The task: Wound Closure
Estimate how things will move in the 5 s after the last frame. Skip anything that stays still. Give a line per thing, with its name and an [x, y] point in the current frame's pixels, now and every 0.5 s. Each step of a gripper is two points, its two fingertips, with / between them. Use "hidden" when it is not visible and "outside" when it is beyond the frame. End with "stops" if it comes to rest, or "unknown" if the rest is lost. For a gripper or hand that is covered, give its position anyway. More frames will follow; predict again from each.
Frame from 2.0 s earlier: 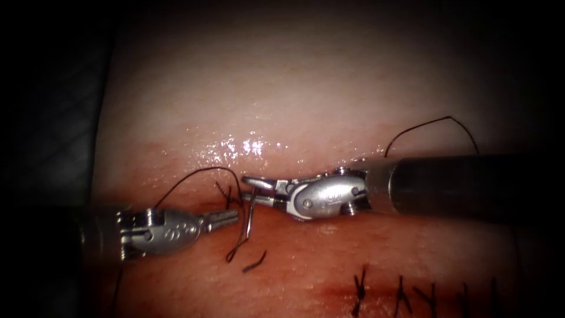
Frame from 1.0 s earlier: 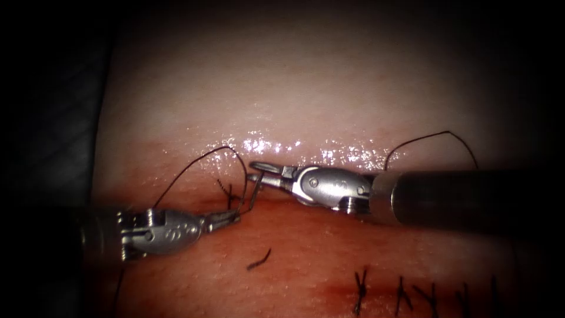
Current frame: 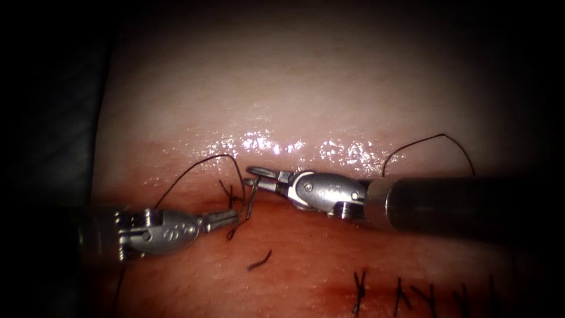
curved suture needle: [252, 198] [252, 201] [256, 211] [264, 193] [253, 190] [249, 188] [249, 187] [253, 180] [271, 159] [267, 159] [262, 159]
black suture thread: [183, 175] [184, 176] [189, 181] [188, 174] [178, 172] [172, 171] [172, 170] [176, 169] [188, 172] [190, 157] [192, 141]
left gripper: [236, 213]/[237, 219] [236, 212]/[238, 219] [236, 213]/[238, 219] [234, 214]/[235, 220] [238, 216]/[240, 223] [243, 219]/[245, 225] [246, 219]/[248, 226] [252, 220]/[253, 227] [262, 214]/[263, 220] [262, 217]/[263, 223] [261, 220]/[263, 227]
right gripper: [247, 169]/[244, 182] [249, 173]/[246, 186] [258, 186]/[261, 202] [284, 172]/[298, 209] [271, 166]/[276, 207] [248, 161]/[253, 203] [242, 155]/[245, 190] [243, 157]/[243, 169] [253, 148]/[255, 163] [250, 137]/[250, 150] [246, 127]/[245, 138]

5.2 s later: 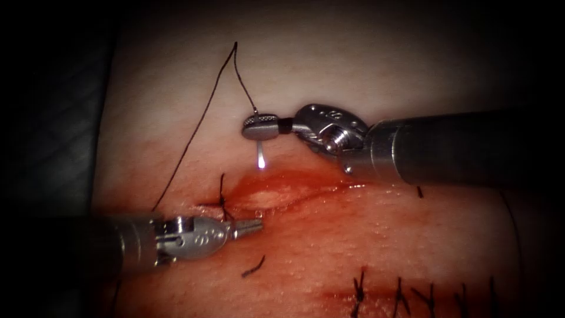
curved suture needle: [260, 159] [260, 174] [257, 183] [254, 181] [256, 174] [259, 168] [260, 196] [260, 191] stops
black suture thread: [193, 135] [195, 145] [194, 153] [191, 155] [194, 152] [198, 149] [192, 156] [196, 148] [197, 145] [197, 147] [193, 152]
left gripper: [261, 222]/[263, 228] [258, 221]/[260, 227] [255, 219]/[257, 225] [253, 219]/[255, 225] [252, 220]/[254, 226] [252, 221]/[253, 227] [249, 216]/[251, 222] [261, 205]/[262, 237] [271, 202]/[271, 233] [272, 204]/[272, 227] [269, 211]/[269, 225]
right gripper: [245, 123]/[243, 133] [242, 145]/[240, 154] [239, 153]/[238, 163] [237, 141]/[237, 155] [238, 136]/[237, 146] [239, 131]/[237, 138] [239, 154]/[233, 171] [284, 125]/[286, 145] [287, 132]/[289, 152] [288, 136]/[292, 159] [288, 141]/[292, 165]

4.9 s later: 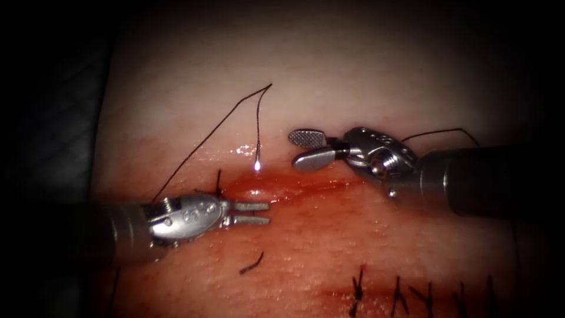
curved suture needle: [258, 183] [260, 216] [242, 154] [227, 93] [228, 57] [252, 115] [273, 177] [280, 180] [280, 184] [286, 182] [290, 185]
black suture thread: [195, 150] [186, 160] [191, 181] [195, 197] [198, 194] [206, 185] [217, 173] stops
left gripper: [268, 207]/[268, 221] [273, 231]/[271, 241] [262, 177]/[261, 192] [252, 121]/[253, 140] [256, 82]/[258, 100] [279, 153]/[280, 169] [297, 222]/[297, 236] [305, 223]/[305, 237] [306, 229]/[305, 243] [264, 198]/[269, 273] [254, 195]/[256, 243]
right gripper: [289, 137]/[293, 163] [287, 156]/[288, 173] [293, 172]/[295, 192] [298, 185]/[301, 207] [298, 185]/[303, 208] [295, 170]/[301, 189] [287, 156]/[293, 169] [267, 163]/[271, 175] [262, 176]/[262, 182] [269, 159]/[268, 166] [272, 153]/[272, 162]

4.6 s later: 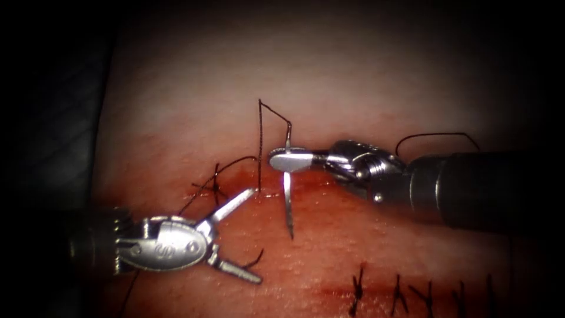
curved suture needle: [288, 181] [291, 187] [287, 189] [275, 180] [265, 164] [262, 163] [258, 178] [258, 183] [258, 179] [259, 179] [260, 171]
black suture thread: [218, 172] [218, 173] [214, 176] [209, 181] [208, 182] [205, 183] [204, 182] [206, 178] stops
left gripper: [254, 190]/[260, 281] [254, 196]/[255, 233] [252, 196]/[251, 202] [249, 193]/[245, 198] [248, 194]/[240, 201] [250, 193]/[238, 204] [249, 188]/[236, 204] [248, 172]/[243, 194] [255, 208]/[255, 222] [265, 248]/[265, 256] [267, 248]/[267, 257]
right gripper: [270, 155]/[269, 162] [273, 152]/[273, 162] [270, 150]/[270, 162] [261, 138]/[259, 150] [257, 119]/[253, 132] [253, 121]/[249, 135] [247, 142]/[244, 156] [250, 151]/[246, 164] [250, 142]/[247, 155] [245, 140]/[243, 153] [245, 133]/[244, 144]

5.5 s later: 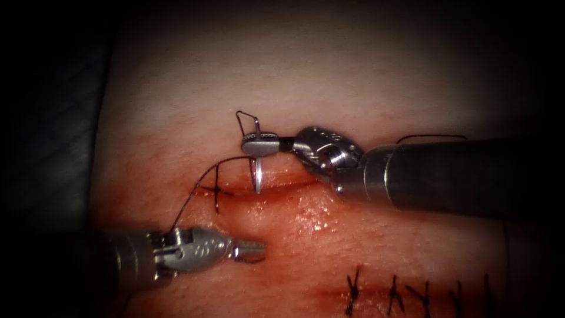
curved suture needle: [259, 173] [258, 183] [256, 192] [252, 205] [253, 207] [254, 211] [254, 216] [257, 205] [258, 191] [255, 185] [255, 184]
black suture thread: [207, 171] [205, 176] [203, 181] [201, 184] [201, 184] [202, 185] [199, 185] [198, 183] stops
left gripper: [265, 246]/[265, 256] [263, 252]/[262, 261] [260, 258]/[260, 266] [259, 260]/[257, 267] [257, 262]/[256, 268] [257, 260]/[256, 267] [255, 255]/[254, 262] [253, 252]/[252, 259] stops
right gripper: [244, 139]/[242, 148] [241, 152]/[240, 160] [239, 165]/[237, 171] [234, 185]/[232, 190] [235, 192]/[233, 197] [239, 206]/[237, 210] [238, 200]/[237, 204] [244, 184]/[242, 199] [250, 161]/[247, 188] [254, 138]/[247, 170] [248, 134]/[238, 167]

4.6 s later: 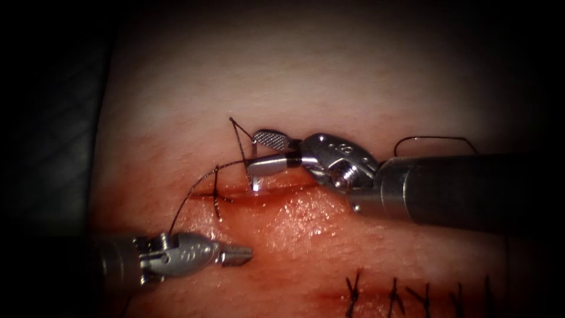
curved suture needle: [255, 185] [255, 184] [257, 177] [258, 184] [260, 199] [259, 211] [258, 222] [258, 204] [257, 188] stops
left gripper: [252, 250]/[251, 258] [252, 251]/[251, 258] [251, 253]/[250, 260] [254, 255]/[253, 263] [257, 263]/[256, 270] [259, 269]/[257, 276] [253, 260]/[252, 269] [249, 241]/[251, 262] [258, 219]/[261, 250] [266, 208]/[271, 232] [270, 210]/[273, 223]
right gripper: [254, 136]/[246, 169] [246, 133]/[236, 166] [240, 148]/[238, 155] [239, 161]/[237, 166] [241, 179]/[239, 184] [238, 195]/[236, 199] [234, 207]/[233, 212] [258, 181]/[255, 188] [309, 163]/[307, 175] [331, 158]/[331, 172] [331, 154]/[331, 171]

